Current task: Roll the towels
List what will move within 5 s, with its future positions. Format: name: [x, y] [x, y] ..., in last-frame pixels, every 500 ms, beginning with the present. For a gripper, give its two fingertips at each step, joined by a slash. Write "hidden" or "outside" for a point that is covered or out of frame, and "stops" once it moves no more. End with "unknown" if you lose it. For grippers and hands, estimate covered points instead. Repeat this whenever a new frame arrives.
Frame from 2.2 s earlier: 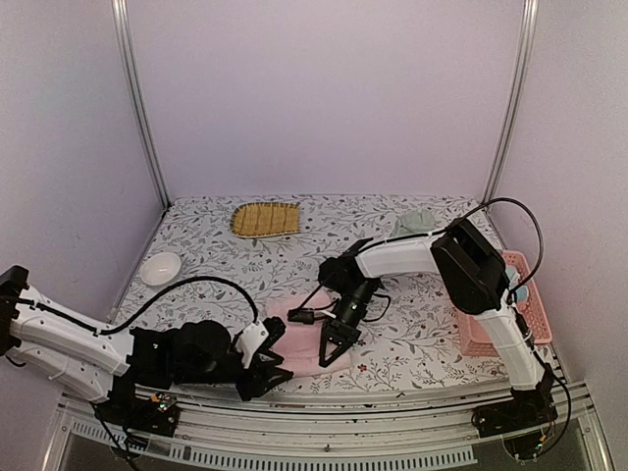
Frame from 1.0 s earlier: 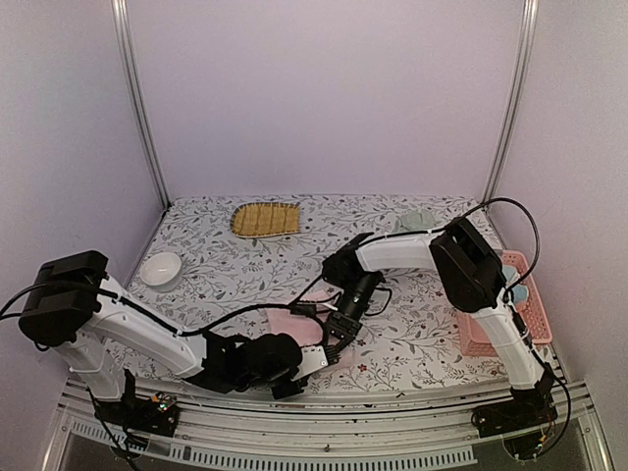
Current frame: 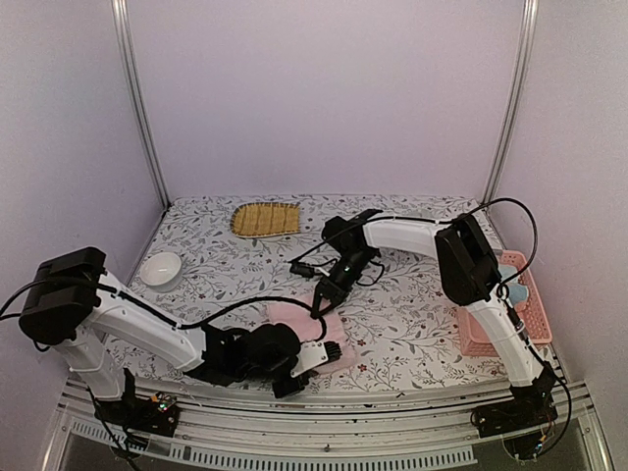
pink towel: [311, 335] [317, 332] [318, 332] [318, 332] [316, 332] [311, 333] [309, 339] [309, 335] [309, 334] [319, 335] [329, 337]
robot's left gripper: [314, 369]/[316, 374] [318, 359]/[320, 363] [317, 358]/[319, 359] [320, 359]/[321, 359] [319, 359]/[321, 359] [284, 338]/[294, 344] [275, 335]/[286, 354] [299, 349]/[308, 373] [309, 351]/[313, 364] [316, 352]/[320, 361] [327, 347]/[330, 351]
robot's right gripper: [316, 316]/[318, 314] [352, 248]/[354, 242] [361, 321]/[358, 307] [339, 356]/[332, 339] [333, 360]/[328, 349] [329, 367]/[326, 362] [320, 356]/[319, 355] [320, 355]/[320, 354] [321, 355]/[321, 354] [346, 289]/[343, 284] [375, 300]/[371, 289]

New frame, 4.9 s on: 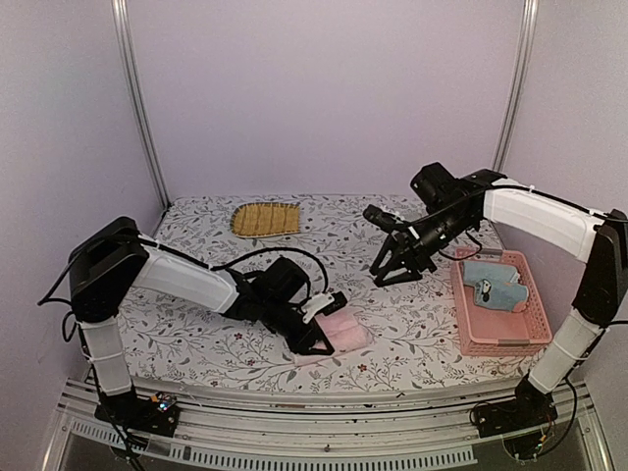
pink towel: [330, 337] [326, 337] [324, 334] [322, 335] [317, 338] [317, 333] [320, 334] [331, 338] [336, 337] stops
robot's left gripper: [327, 348]/[330, 352] [324, 349]/[326, 350] [324, 349]/[327, 350] [313, 343]/[320, 347] [273, 339]/[285, 352] [298, 335]/[308, 359] [308, 338]/[313, 355] [322, 348]/[325, 358] [330, 347]/[333, 353] [330, 346]/[333, 348] [329, 345]/[333, 348]
robot's right gripper: [376, 284]/[371, 273] [358, 342]/[353, 323] [339, 356]/[333, 336] [332, 352]/[330, 344] [329, 350]/[327, 345] [327, 347]/[326, 344] [328, 347]/[327, 345] [338, 319]/[335, 313] [374, 262]/[372, 252] [364, 333]/[359, 315] [346, 345]/[342, 331]

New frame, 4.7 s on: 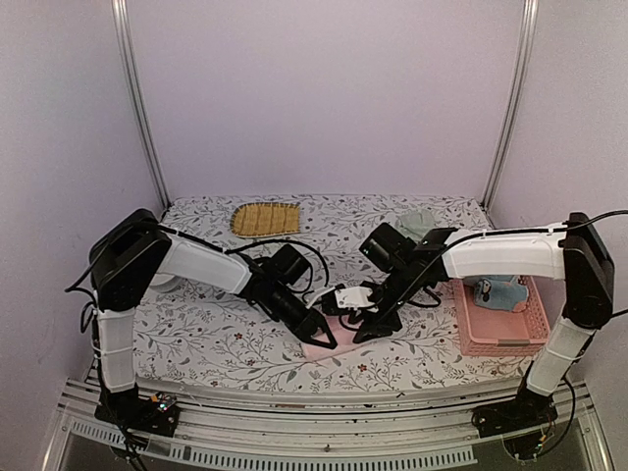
pink towel: [337, 336] [335, 335] [334, 334] [334, 335] [336, 336] [339, 333] [340, 328] [338, 325] [336, 325] [336, 324] [331, 323]
robot's left gripper: [330, 346]/[333, 348] [323, 341]/[331, 347] [293, 340]/[304, 358] [315, 322]/[324, 347] [317, 328]/[322, 350] [321, 333]/[325, 346] [322, 328]/[327, 337] [323, 330]/[327, 335] [323, 329]/[327, 332] [322, 328]/[325, 329] [313, 323]/[320, 325]
robot's right gripper: [355, 343]/[350, 324] [344, 343]/[342, 337] [340, 338]/[339, 335] [340, 338]/[339, 337] [340, 339]/[340, 338] [345, 306]/[343, 301] [381, 253]/[378, 243] [381, 295]/[380, 284] [355, 331]/[352, 314] [342, 331]/[339, 312] [337, 332]/[333, 315]

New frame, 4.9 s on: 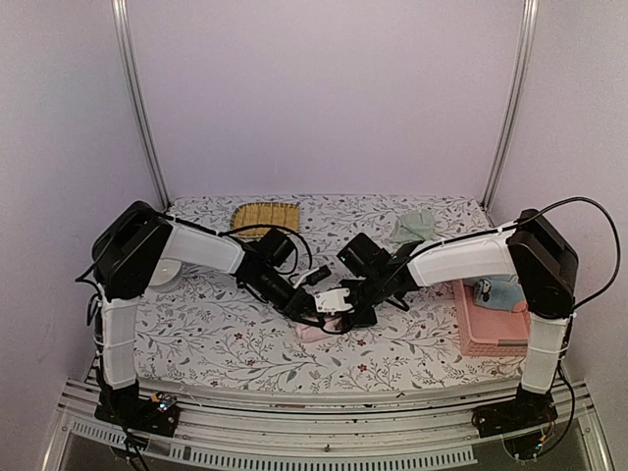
pink towel: [333, 323] [323, 324] [318, 330] [323, 340] [333, 350] [334, 354] [339, 357] [339, 355] [342, 351] [342, 349] [339, 346]
robot's left gripper: [314, 323]/[321, 325] [303, 320]/[312, 324] [276, 321]/[289, 330] [280, 316]/[295, 337] [301, 322]/[312, 345] [303, 331]/[313, 354] [311, 341]/[320, 360] [295, 335]/[305, 359] [326, 346]/[331, 374] [326, 341]/[329, 357] [322, 345]/[324, 358]
robot's right gripper: [337, 332]/[333, 314] [329, 329]/[326, 319] [324, 336]/[321, 327] [330, 343]/[328, 337] [335, 349]/[333, 345] [337, 351]/[336, 349] [342, 351]/[341, 348] [345, 352]/[344, 350] [345, 350]/[345, 351] [345, 348]/[346, 350] [360, 310]/[359, 310]

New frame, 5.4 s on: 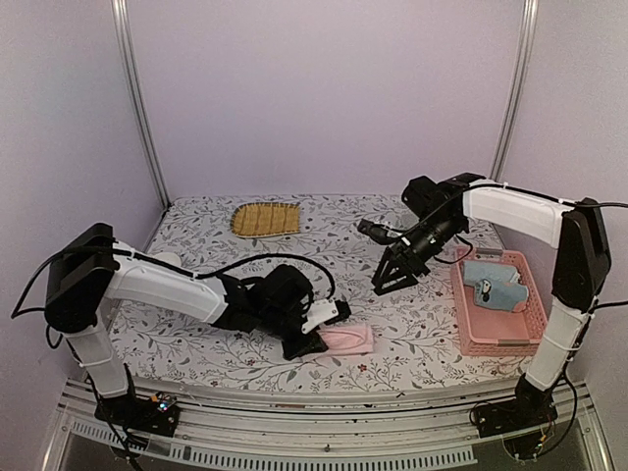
pink towel: [338, 340] [338, 334] [337, 334] [336, 335] [334, 333] [345, 313] [433, 257] [506, 284] [502, 303] stops
robot's left gripper: [322, 338]/[325, 348] [328, 334]/[331, 340] [329, 334]/[332, 338] [328, 332]/[331, 334] [319, 325]/[327, 329] [287, 250]/[307, 266] [261, 220]/[284, 237] [267, 219]/[284, 235] [267, 218]/[284, 235] [268, 222]/[285, 239] [271, 225]/[287, 242]
robot's right gripper: [375, 294]/[373, 286] [362, 339]/[357, 317] [349, 339]/[343, 315] [346, 348]/[340, 324] [340, 339]/[337, 325] [355, 322]/[353, 309] [449, 254]/[452, 244] [509, 297]/[512, 288] [505, 312]/[507, 302] [506, 304]/[507, 293] [505, 311]/[505, 301]

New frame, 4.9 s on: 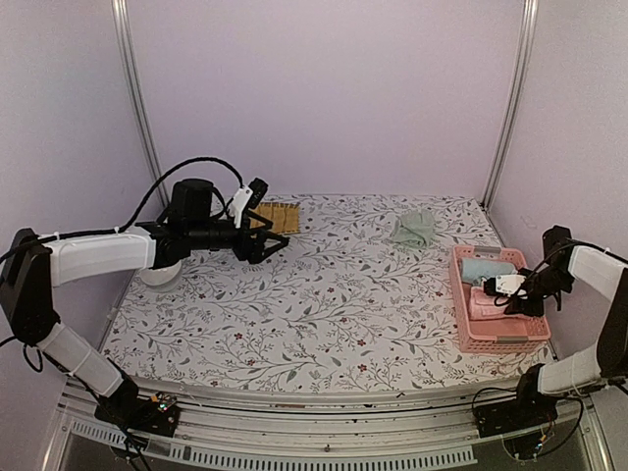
pink towel: [500, 303] [498, 299] [497, 291] [496, 287] [496, 288] [496, 289] [496, 290] [496, 290] [496, 288] [496, 285] [496, 282]
pink plastic basket: [499, 299] [498, 292] [495, 284] [495, 281] stops
light blue rolled towel: [488, 271] [485, 265] [483, 258] [482, 255] stops
blue patterned rolled towel: [498, 288] [496, 282] [494, 274] [494, 271] stops
robot's right gripper: [506, 310]/[505, 300] [498, 304]/[498, 294] [496, 294]/[496, 279] [501, 294]/[502, 273] [502, 297]/[503, 275] [503, 305]/[504, 280] [506, 305]/[507, 280] [510, 307]/[510, 281] [508, 297]/[508, 295] [502, 294]/[502, 293] [507, 291]/[508, 283]

